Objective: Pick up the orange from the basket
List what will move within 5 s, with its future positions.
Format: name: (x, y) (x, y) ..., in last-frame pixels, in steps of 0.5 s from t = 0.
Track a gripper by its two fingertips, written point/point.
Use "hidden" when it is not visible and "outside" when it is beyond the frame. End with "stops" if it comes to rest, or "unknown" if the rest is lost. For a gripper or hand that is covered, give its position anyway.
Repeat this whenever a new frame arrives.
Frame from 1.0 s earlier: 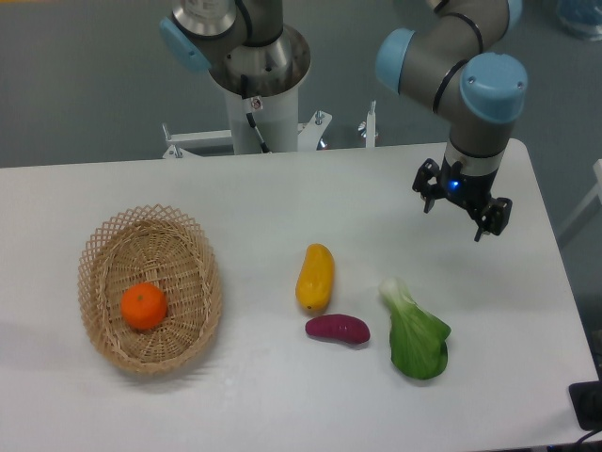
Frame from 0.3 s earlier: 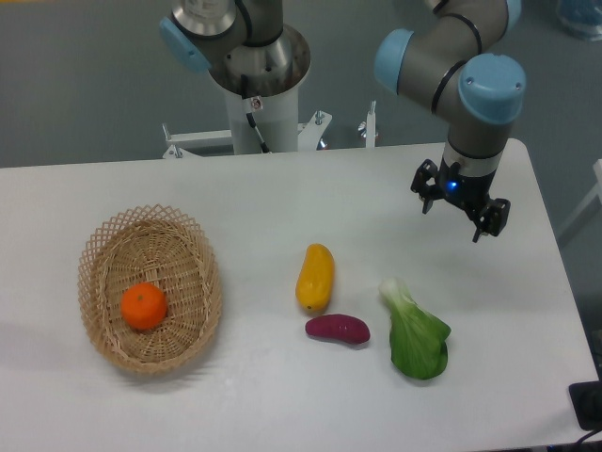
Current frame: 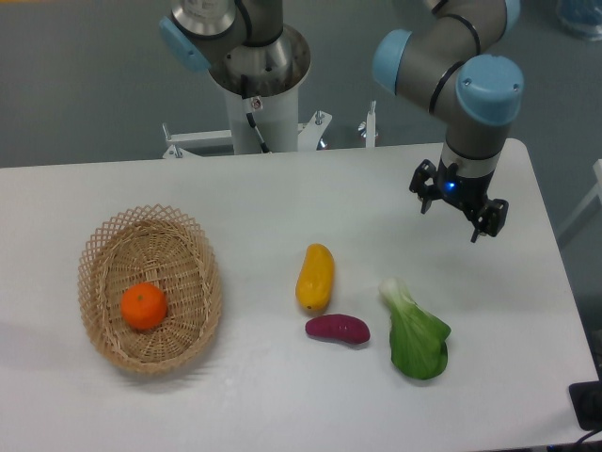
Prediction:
gripper: (474, 237)/(428, 211) (451, 249)/(405, 223) (429, 260)/(383, 233) (399, 271)/(350, 247) (352, 279)/(303, 255) (302, 282)/(256, 256) (240, 287)/(194, 261) (198, 293)/(154, 266) (179, 304)/(135, 278) (170, 304)/(127, 278) (163, 311)/(120, 285)

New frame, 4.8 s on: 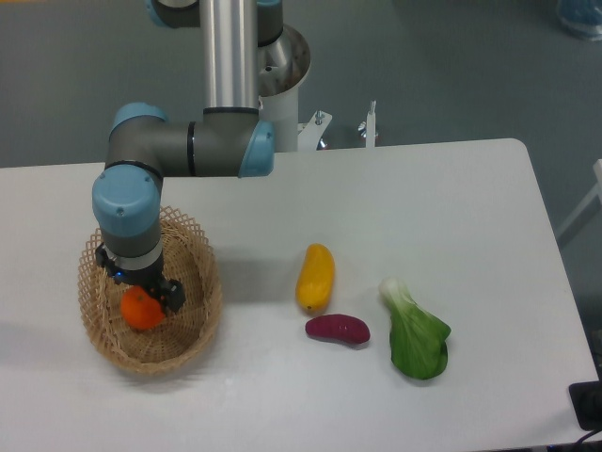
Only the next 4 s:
orange: (144, 306) (143, 307) (143, 308) (151, 308) (202, 307) (271, 300) (323, 291) (354, 283) (381, 277)
gripper: (164, 307)/(122, 281) (162, 315)/(121, 289) (161, 314)/(137, 299) (155, 310)/(135, 299) (213, 313)/(190, 304) (280, 304)/(256, 295) (334, 296)/(310, 285) (374, 286)/(350, 274) (396, 280)/(372, 268)

